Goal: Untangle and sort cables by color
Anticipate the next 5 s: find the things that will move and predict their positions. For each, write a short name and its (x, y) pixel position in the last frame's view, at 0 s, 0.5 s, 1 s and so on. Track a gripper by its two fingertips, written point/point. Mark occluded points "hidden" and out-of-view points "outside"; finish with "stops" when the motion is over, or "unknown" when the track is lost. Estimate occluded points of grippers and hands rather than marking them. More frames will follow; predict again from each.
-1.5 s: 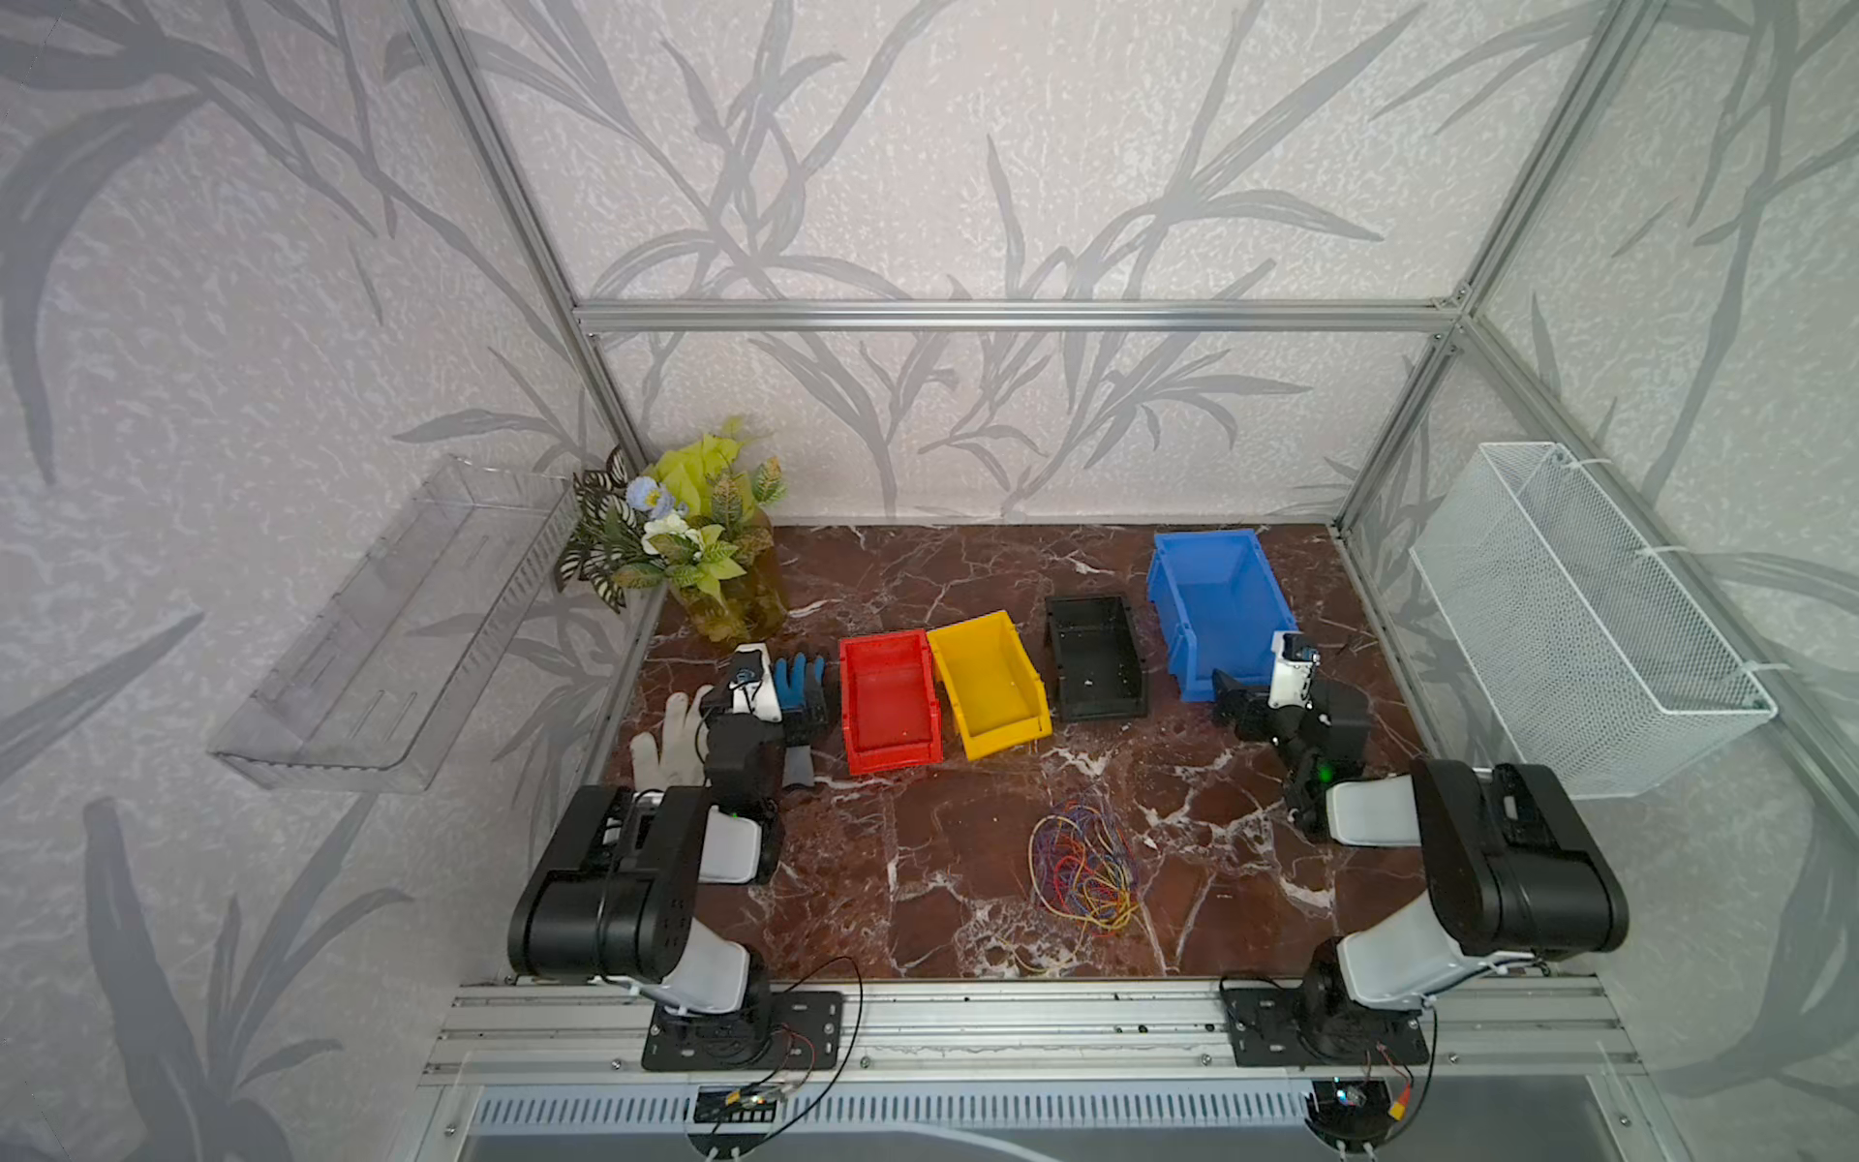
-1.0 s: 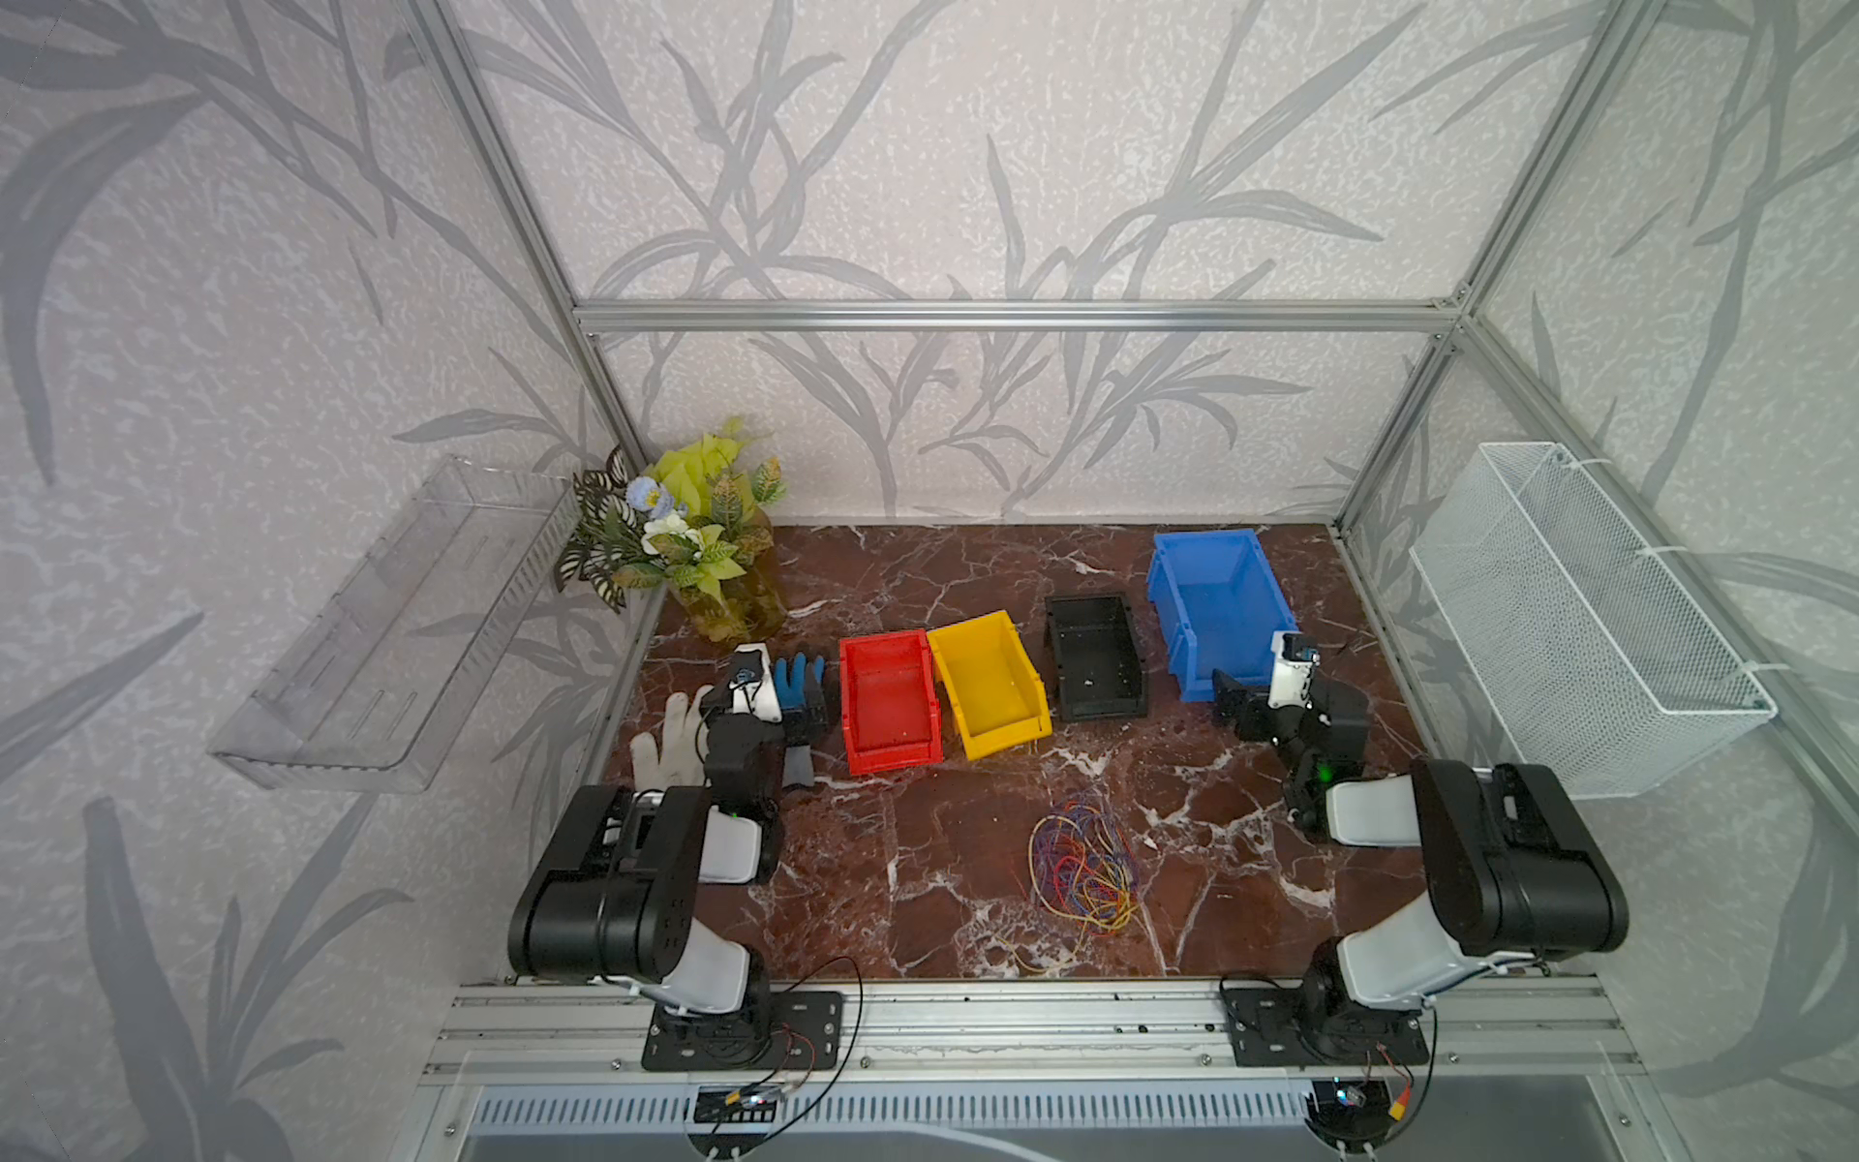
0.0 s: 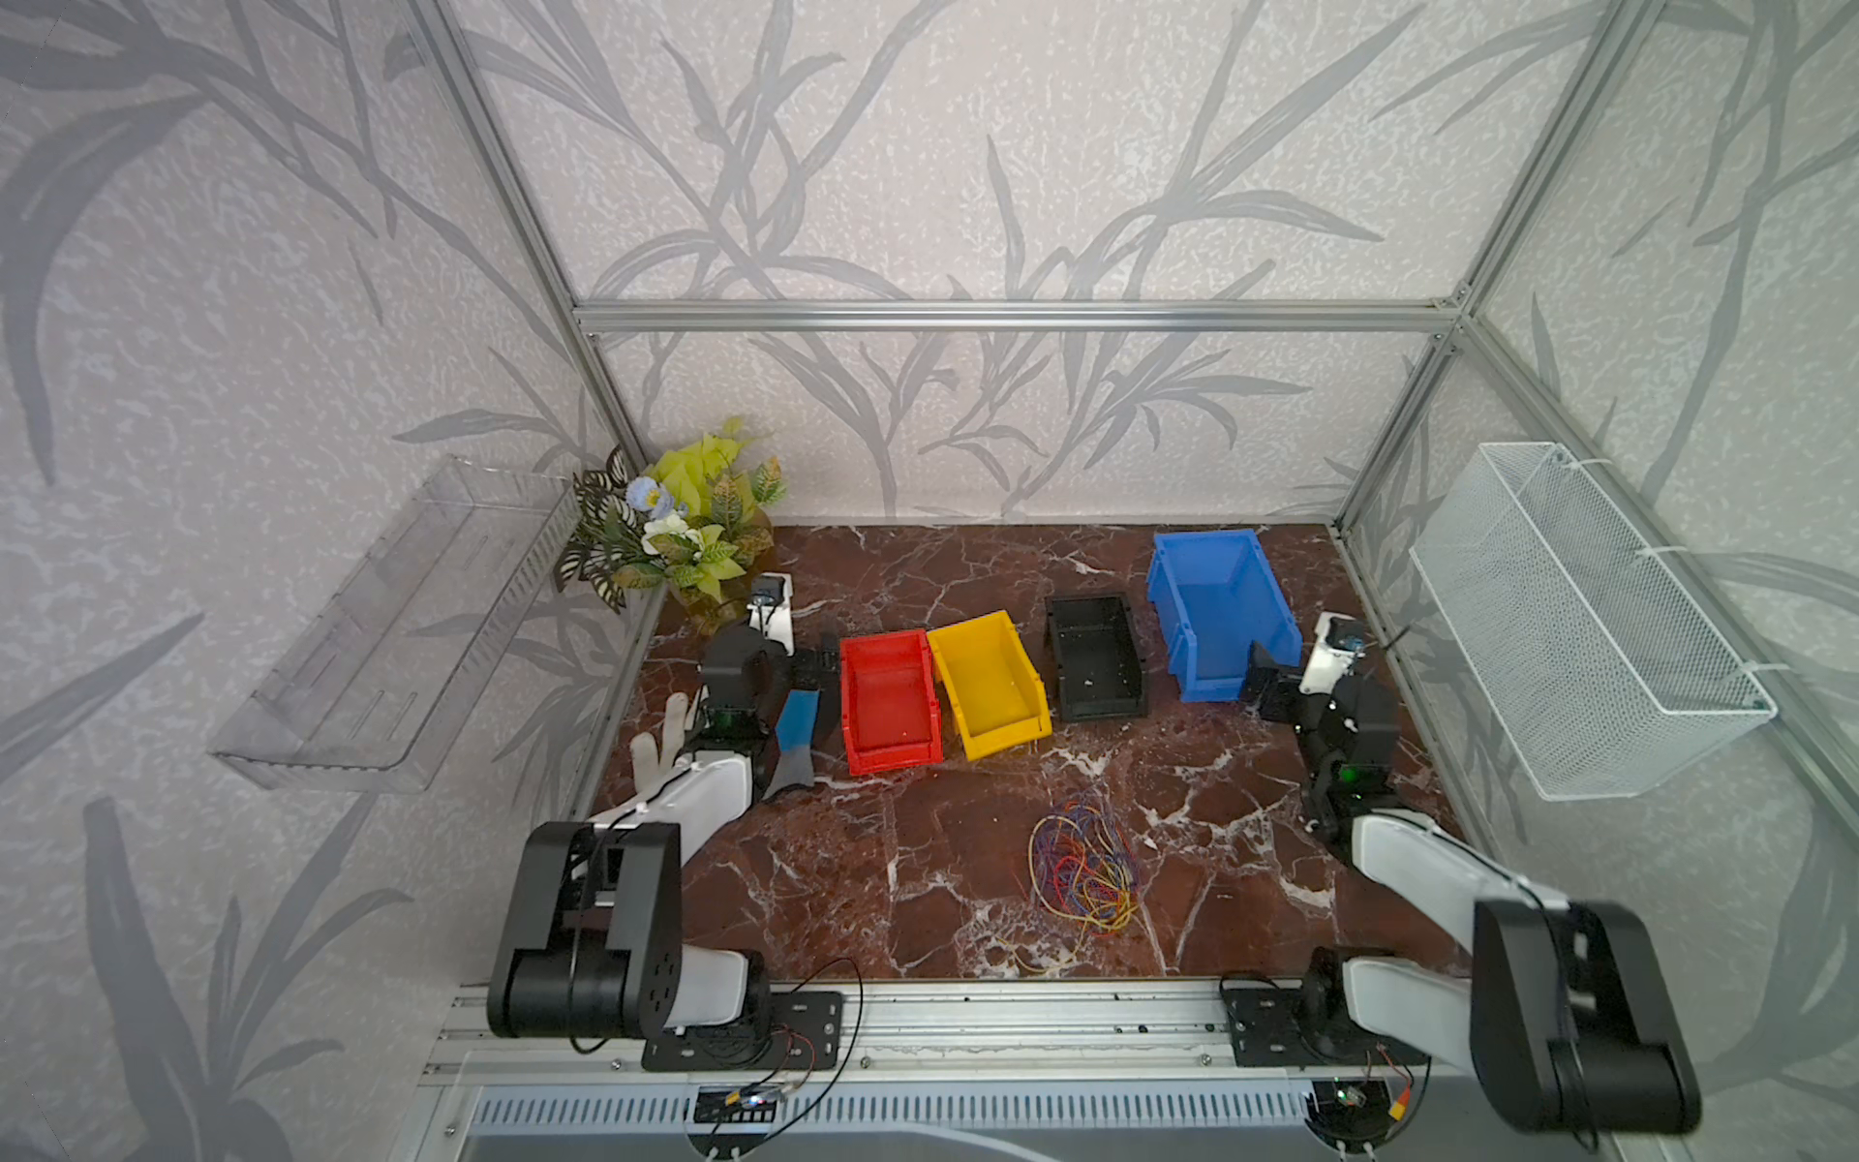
red bin: (892, 700) (896, 697) (899, 694) (903, 691) (922, 667) (926, 649) stops
blue bin: (1223, 613) (1220, 615) (1217, 617) (1214, 619) (1201, 614) (1191, 588) stops
yellow cable: (1083, 871) (1083, 871) (1083, 871) (1083, 871) (1083, 871) (1083, 871) (1083, 871) (1083, 871) (1071, 869) (1006, 854) (1012, 844)
red cable: (1081, 863) (1081, 863) (1081, 863) (1081, 863) (1081, 863) (1081, 863) (1081, 863) (1081, 863) (1069, 863) (1013, 863) (1016, 847)
black cable: (1086, 845) (1086, 845) (1086, 845) (1086, 845) (1086, 845) (1086, 845) (1086, 845) (1086, 845) (1072, 842) (1002, 823) (999, 812)
purple cable: (1083, 851) (1083, 851) (1083, 851) (1083, 851) (1083, 851) (1083, 851) (1083, 851) (1083, 851) (1067, 847) (984, 826) (986, 820)
black cable: (1089, 854) (1089, 854) (1089, 854) (1089, 854) (1089, 854) (1089, 854) (1089, 854) (1089, 854) (1076, 851) (1007, 837) (1007, 829)
blue cable: (1092, 857) (1092, 857) (1092, 857) (1092, 857) (1092, 857) (1092, 857) (1092, 857) (1092, 857) (1077, 853) (1002, 835) (1004, 824)
robot's left gripper: (766, 614)/(836, 623) (816, 662)/(877, 672) (844, 685)/(908, 691) (870, 675)/(918, 670) (892, 645)/(925, 638) (890, 627)/(925, 617) (877, 601)/(939, 592) (872, 637)/(931, 663) (890, 697)/(933, 745) (944, 699)/(969, 754) (972, 720)/(986, 776)
robot's right gripper: (1255, 644)/(1326, 656) (1230, 601)/(1299, 621) (1130, 620)/(1196, 624) (1117, 657)/(1170, 654) (1129, 666)/(1154, 664) (1129, 634)/(1152, 632) (1127, 625)/(1185, 623) (1105, 786)/(1175, 772) (1093, 870)/(1097, 869) (1011, 813)/(1012, 813) (1027, 790)/(1027, 789)

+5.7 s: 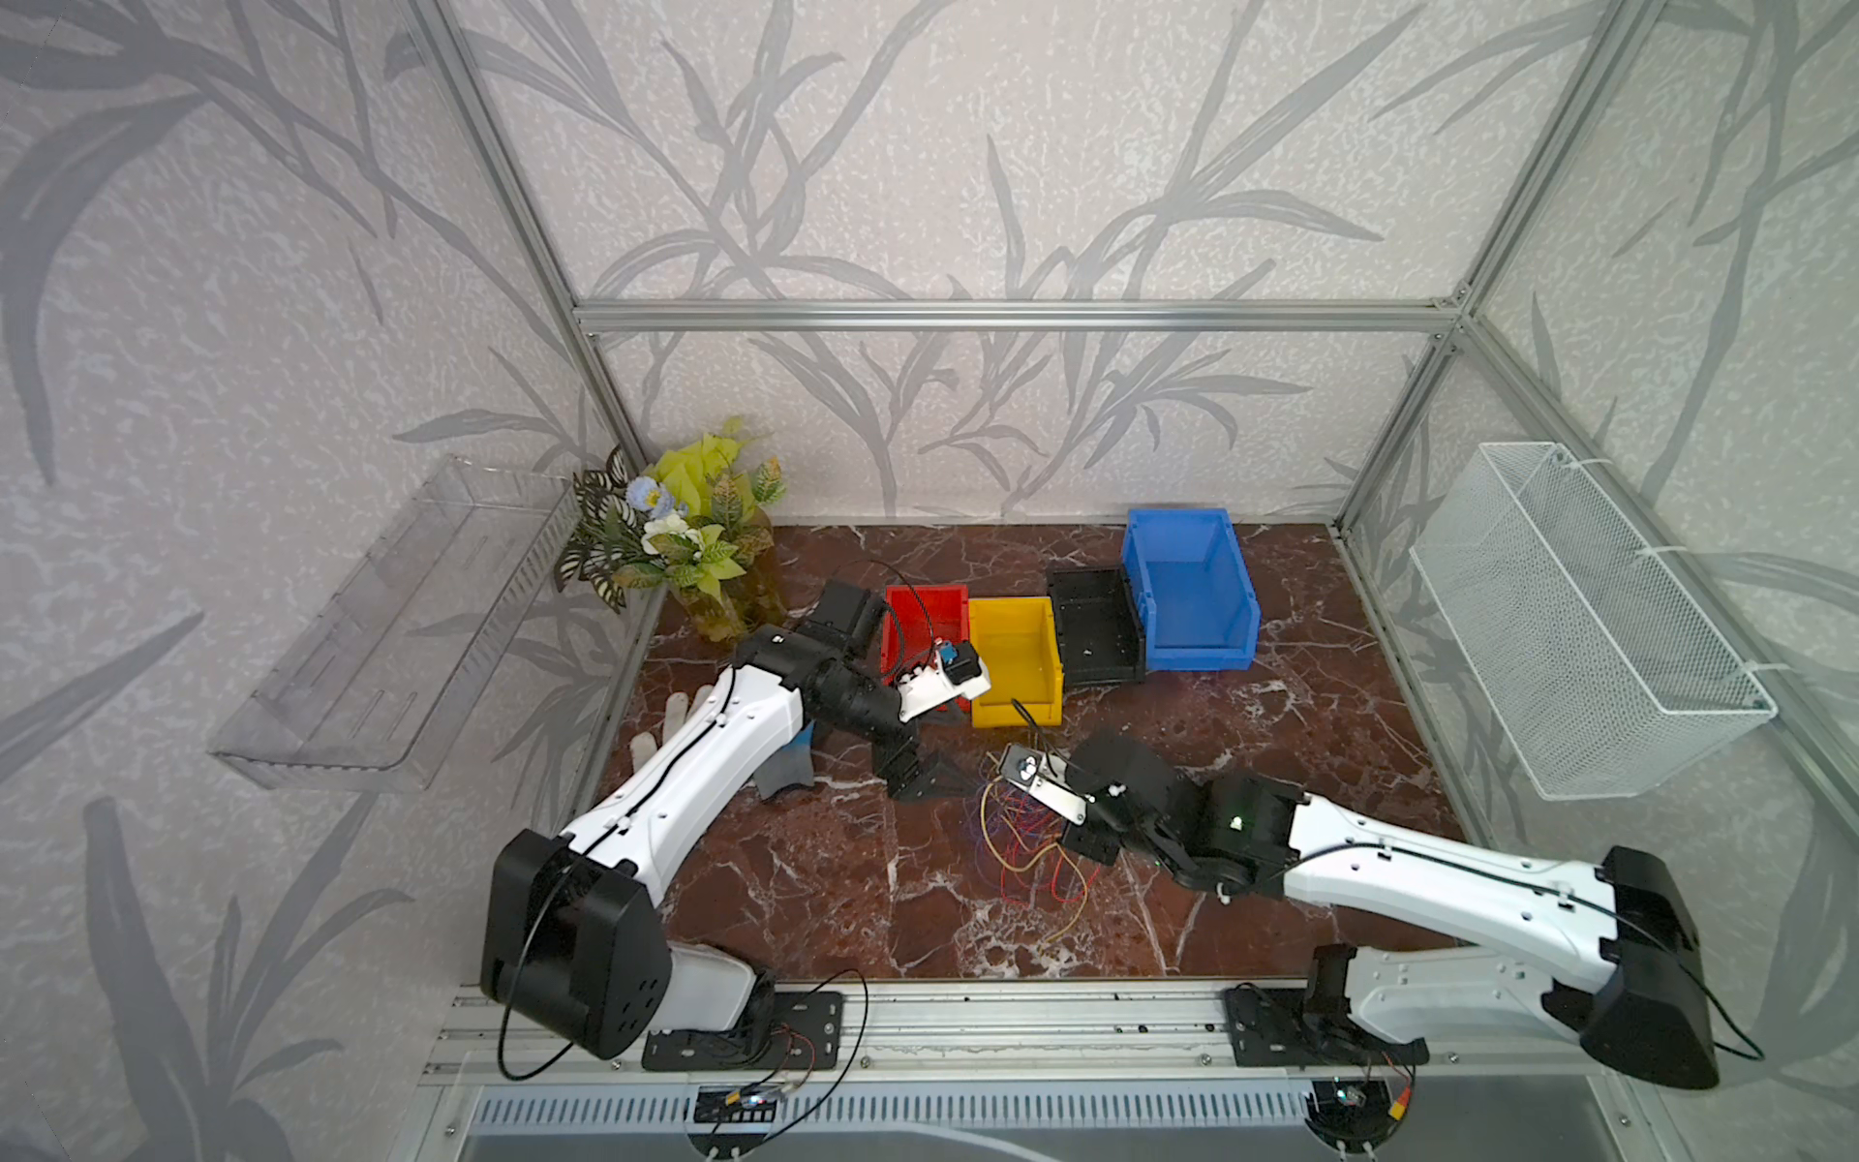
black cable: (1014, 808) (1012, 805) (1008, 784) (997, 727) (971, 666) (929, 589) (889, 514) (945, 608) (969, 656) (996, 658) (1088, 589)
robot's left gripper: (967, 723)/(975, 788) (973, 735)/(976, 781) (986, 735)/(986, 735) (962, 642)/(962, 642) (940, 603)/(940, 603) (872, 505)/(872, 505) (841, 452)/(841, 452) (923, 557)/(923, 557) (956, 609)/(956, 609) (947, 597)/(961, 640) (906, 605)/(939, 656)
robot's right gripper: (1050, 785)/(1050, 784) (1049, 785)/(1049, 784) (1048, 794)/(1051, 787) (1072, 829)/(1082, 811) (1037, 791)/(1084, 744) (1043, 815)/(1043, 815) (1024, 829)/(1051, 806) (1003, 711)/(1039, 653) (949, 662)/(987, 601) (974, 612)/(974, 612) (1067, 521)/(1067, 521)

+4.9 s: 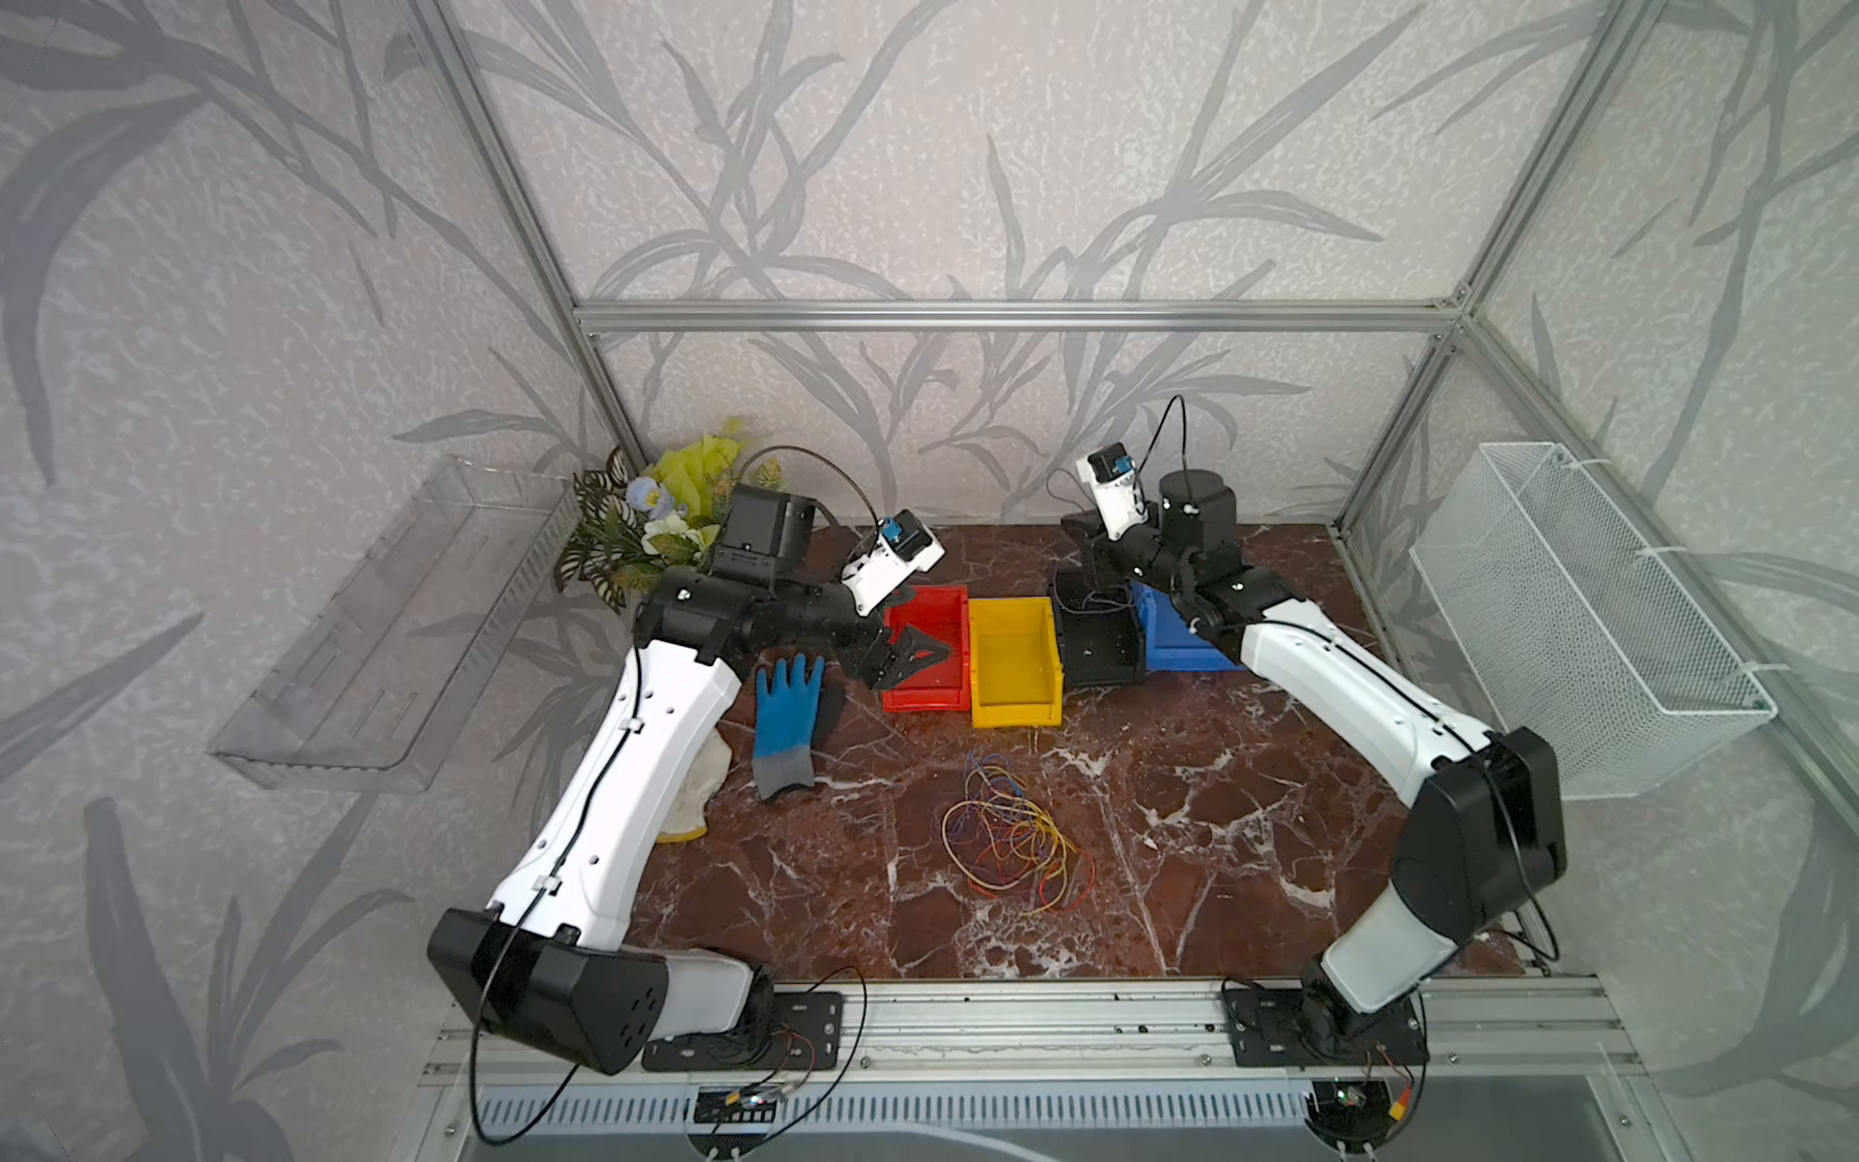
black cable: (1086, 581) (1094, 620) stops
purple cable: (999, 819) (999, 819) (999, 819) (999, 819) (999, 819) (999, 819) (999, 819) (999, 819) (993, 807) (988, 793) (985, 767)
robot's left gripper: (916, 596)/(947, 650) (891, 636)/(926, 684) (889, 642)/(924, 689) (890, 668)/(924, 718) (906, 730)/(930, 783) (903, 750)/(925, 807) (902, 750)/(924, 807) (904, 752)/(926, 809) (957, 720)/(972, 774) (980, 730)/(980, 730) (978, 702)/(978, 702)
robot's right gripper: (1060, 524)/(1060, 524) (1075, 582)/(1075, 582) (1092, 585)/(1106, 581) (1086, 584)/(1116, 575) (1009, 790)/(1025, 762) (1001, 810)/(1021, 793) (1005, 781)/(1026, 768) (1008, 800)/(1008, 800) (994, 760)/(994, 759) (999, 773)/(1008, 756) (1003, 808)/(1024, 783)

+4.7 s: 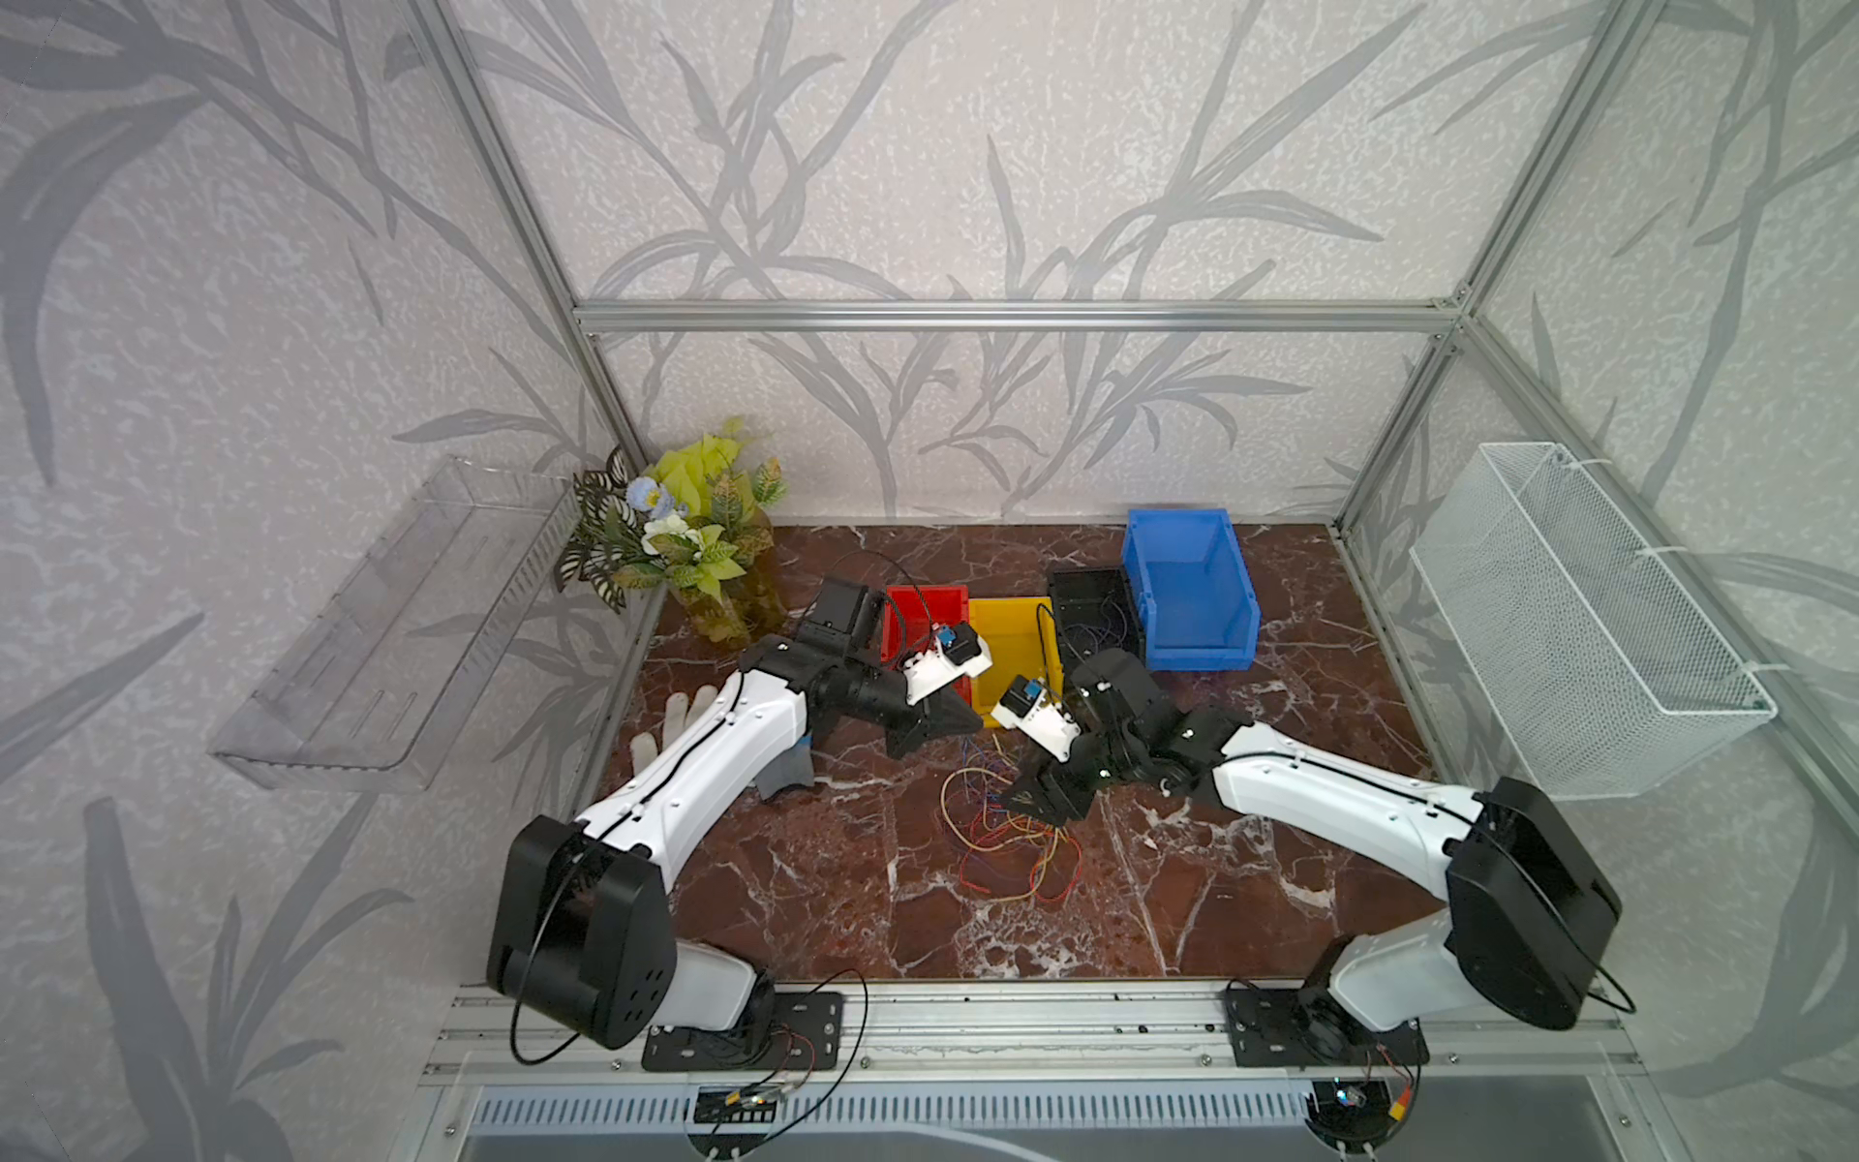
purple cable: (990, 790) (982, 755) (937, 641) (899, 547) (925, 616) (930, 660) (935, 684) (982, 671) (1063, 619) (1095, 601) (1095, 629)
robot's left gripper: (981, 725)/(981, 725) (970, 673)/(970, 673) (905, 572)/(905, 572) (878, 479)/(878, 479) (904, 566)/(904, 566) (914, 611)/(914, 611) (919, 623)/(919, 623) (908, 604)/(927, 645) (883, 627)/(914, 673) (859, 673)/(898, 719) (858, 686)/(895, 734)
robot's right gripper: (1001, 802)/(1018, 771) (1014, 811)/(1021, 804) (1004, 786)/(1008, 782) (1016, 813)/(1031, 802) (1010, 741)/(1043, 700) (973, 707)/(1000, 648) (890, 688)/(896, 670) (936, 636)/(936, 636) (1081, 528)/(1081, 528) (1071, 558)/(1071, 558) (1075, 586)/(1084, 585)

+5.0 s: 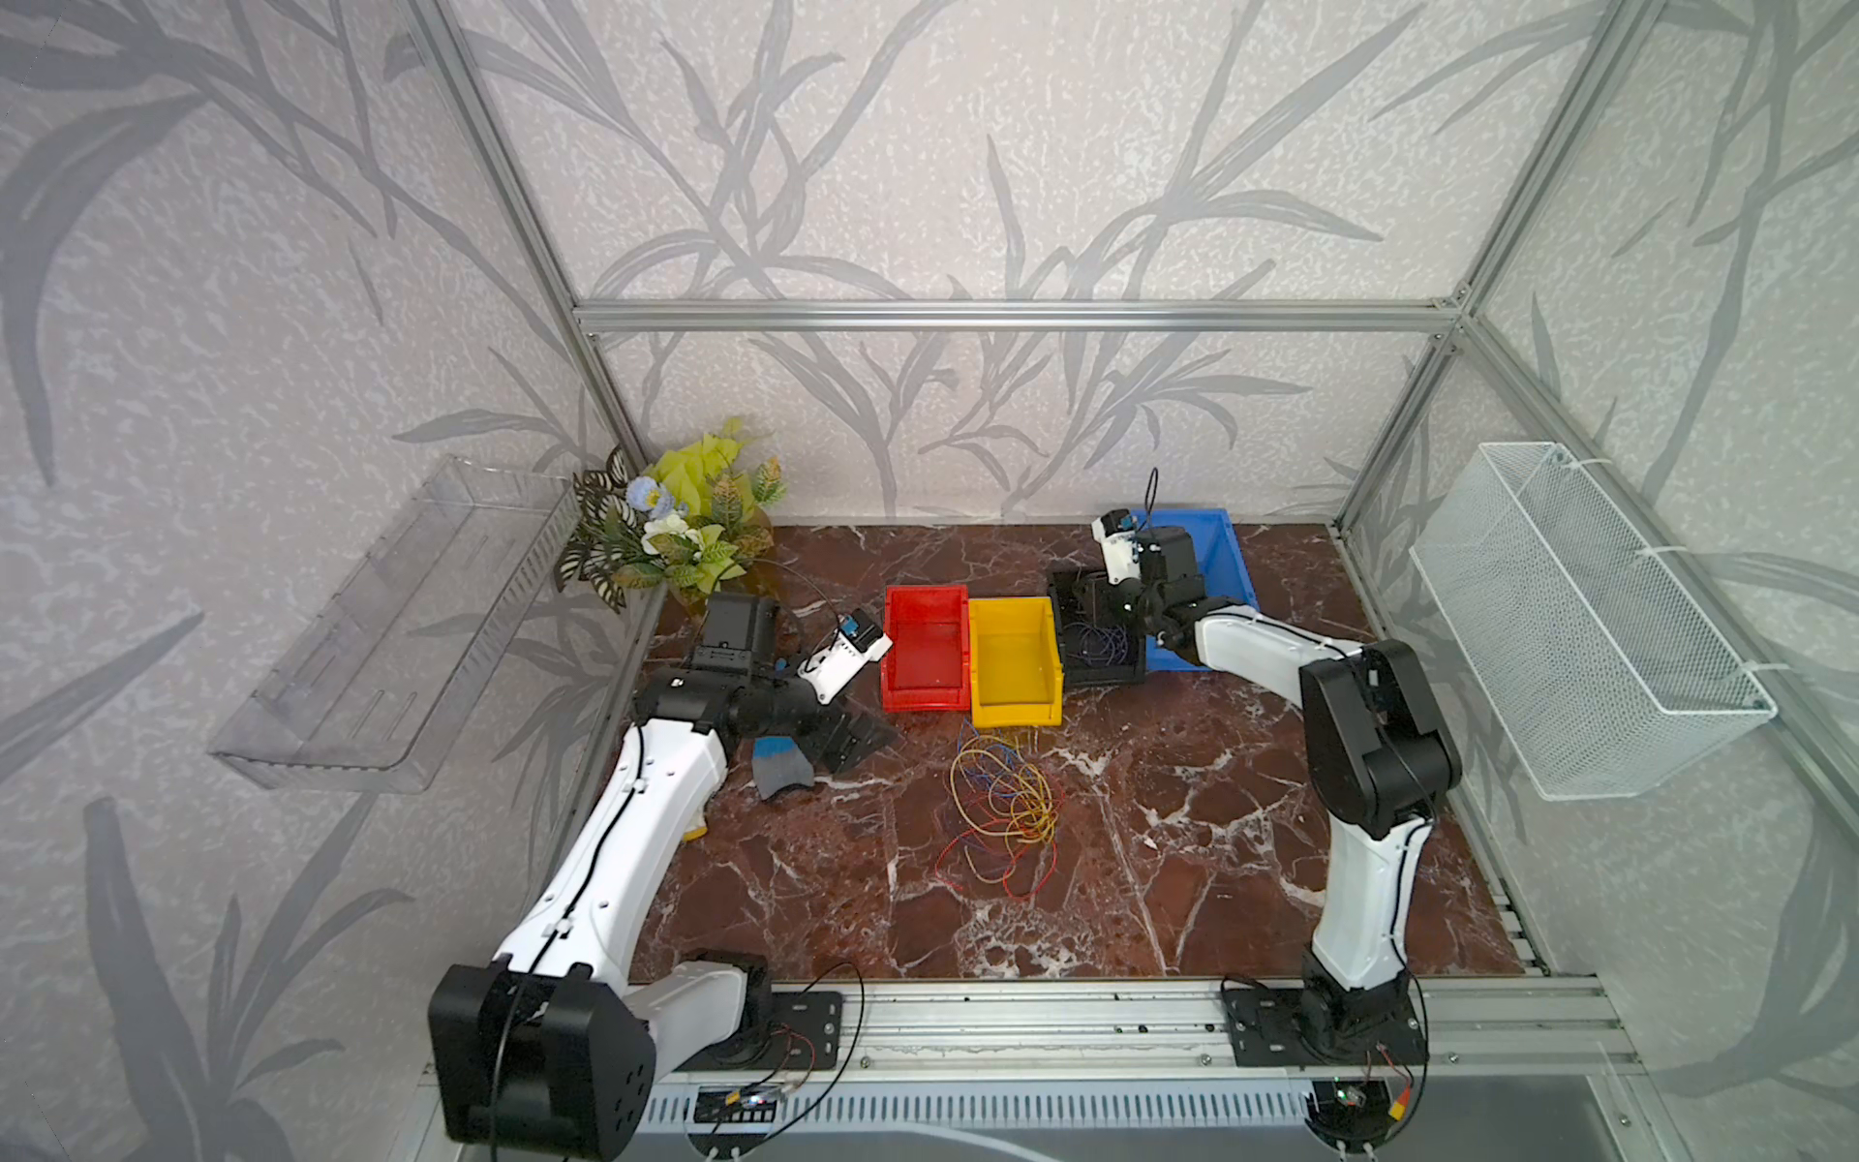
yellow cable: (1005, 793) (1005, 793) (1005, 793) (1005, 793) (1005, 793) (1005, 793) (1005, 793) (1005, 795) (988, 809) (970, 816) (970, 816)
black cable: (988, 822) (988, 822) (988, 822) (988, 822) (988, 822) (988, 822) (988, 822) (988, 822) (970, 802) (970, 752) (1086, 618)
blue cable: (993, 790) (993, 790) (993, 790) (993, 790) (993, 790) (993, 790) (993, 790) (993, 790) (976, 797) (956, 808) (956, 808)
robot's left gripper: (858, 686)/(895, 734) (861, 695)/(896, 744) (865, 703)/(899, 753) (866, 710)/(899, 759) (873, 714)/(904, 766) (903, 747)/(927, 802) (897, 747)/(923, 802) (877, 762)/(905, 817) (891, 725)/(917, 782) (902, 705)/(928, 760) (882, 757)/(909, 810)
robot's right gripper: (1075, 587)/(1086, 585) (1074, 587)/(1101, 581) (1072, 553)/(1102, 545) (1092, 600)/(1092, 600) (1093, 621)/(1112, 615) (1086, 670)/(1116, 656) (986, 762)/(1017, 757) (969, 775)/(982, 778) (939, 758)/(939, 758) (966, 680)/(966, 680) (1114, 540)/(1114, 540)

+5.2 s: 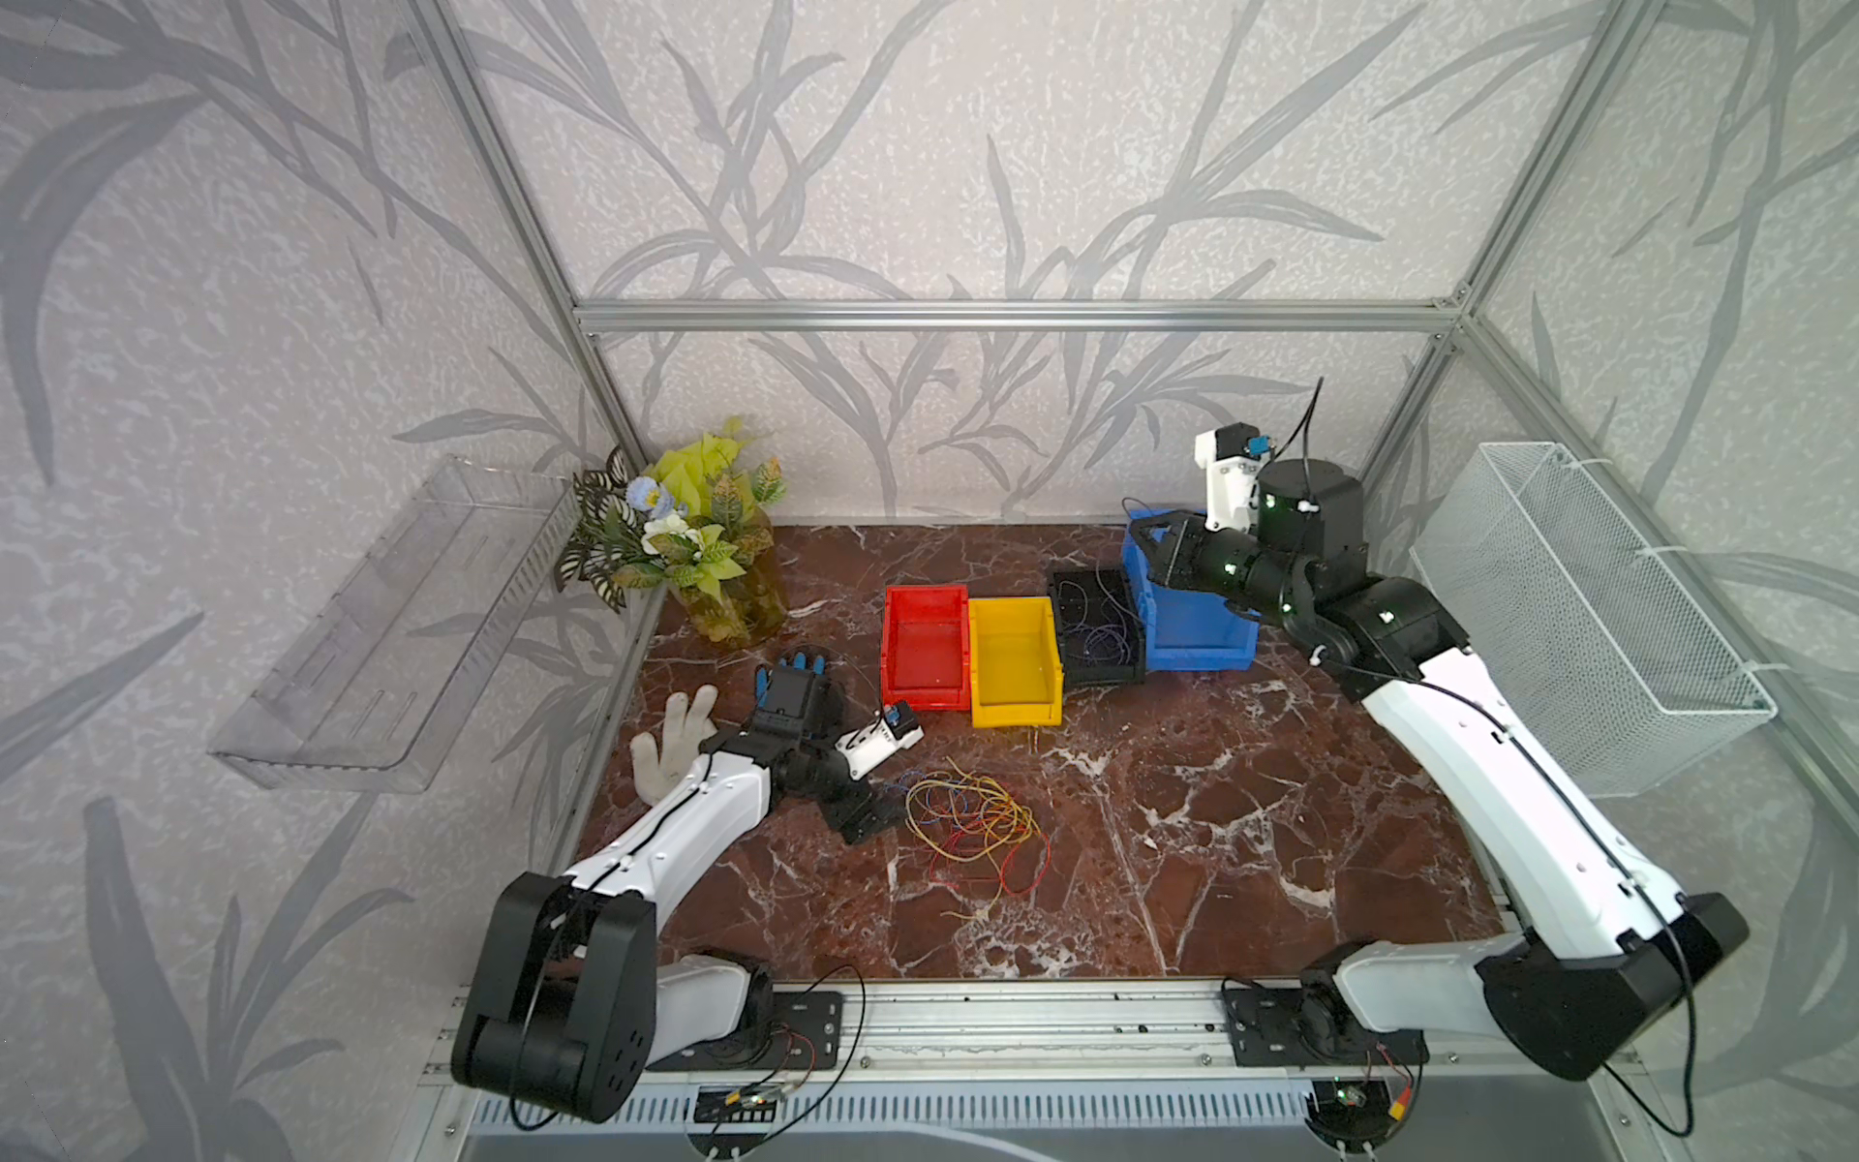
black cable: (1133, 564) (1095, 578) (1092, 610) stops
robot's left gripper: (877, 761)/(905, 815) (866, 768)/(895, 823) (864, 770)/(893, 825) (864, 770)/(893, 826) (866, 774)/(894, 830) (872, 780)/(899, 837) (894, 759)/(919, 804) (918, 782)/(924, 790) (897, 799)/(911, 819) (923, 796)/(923, 796) (937, 763)/(937, 763)
robot's right gripper: (1133, 526)/(1133, 526) (1094, 518)/(1094, 518) (1079, 544)/(1079, 544) (1091, 591)/(1091, 591) (1074, 614)/(1085, 615) (1078, 606)/(1104, 608) (1058, 689)/(1086, 680) (1034, 744)/(1061, 734) (1005, 749)/(1031, 738) (984, 757)/(1010, 745) (952, 769)/(976, 755)

